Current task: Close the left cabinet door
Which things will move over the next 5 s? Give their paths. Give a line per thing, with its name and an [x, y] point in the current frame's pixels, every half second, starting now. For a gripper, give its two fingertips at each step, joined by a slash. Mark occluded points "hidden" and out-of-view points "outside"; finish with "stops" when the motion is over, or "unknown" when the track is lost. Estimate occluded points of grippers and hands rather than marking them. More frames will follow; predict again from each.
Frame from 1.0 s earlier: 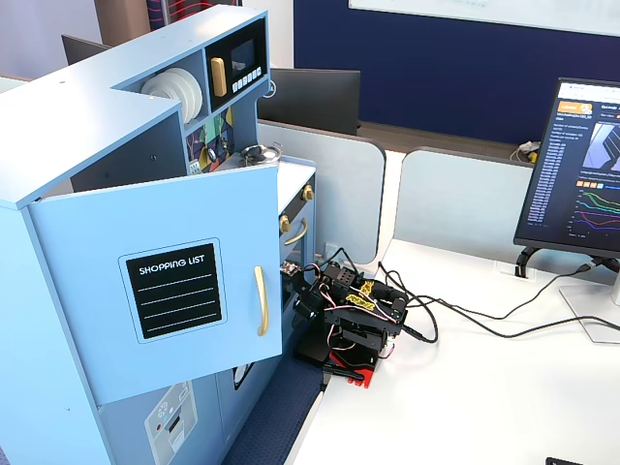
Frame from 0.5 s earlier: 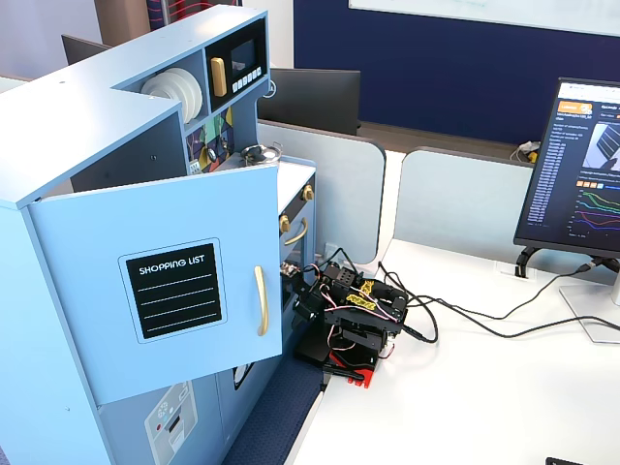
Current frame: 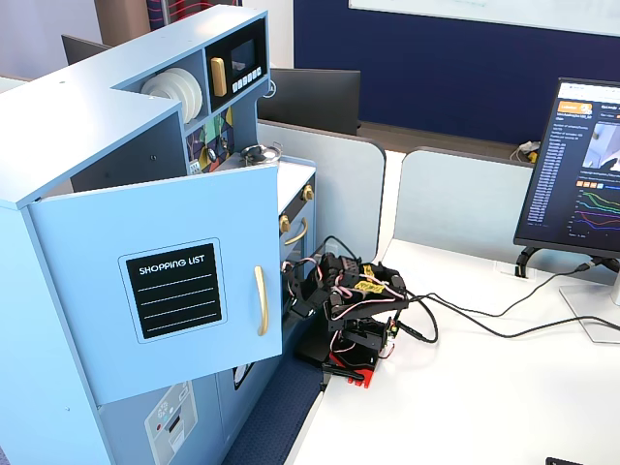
blue cabinet door with shopping list: [168, 280] [168, 280] [168, 280] [168, 280] [167, 278] [162, 275] [146, 263] [129, 253] stops
black robot gripper: [281, 325]/[285, 328] [279, 303]/[285, 305] [292, 293]/[303, 293] [309, 298]/[316, 313] [286, 312]/[293, 325] [260, 315]/[266, 327] [220, 277]/[225, 290] [189, 245]/[192, 260] [220, 254]/[227, 270] [239, 251]/[241, 263] [276, 292]/[278, 298]

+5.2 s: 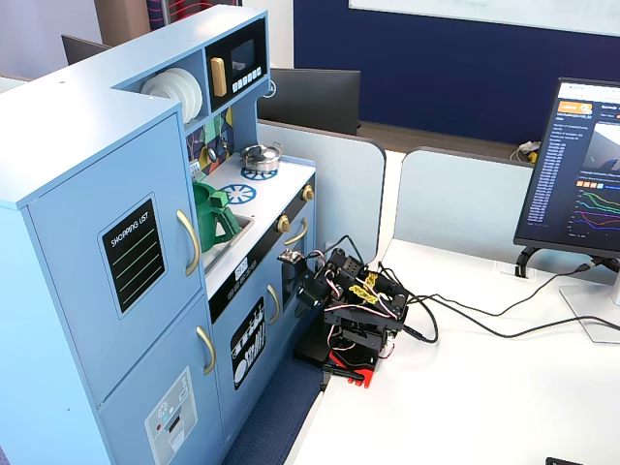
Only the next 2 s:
black robot gripper: [294, 313]/[296, 317] [293, 319]/[295, 322] [293, 325]/[295, 328] stops

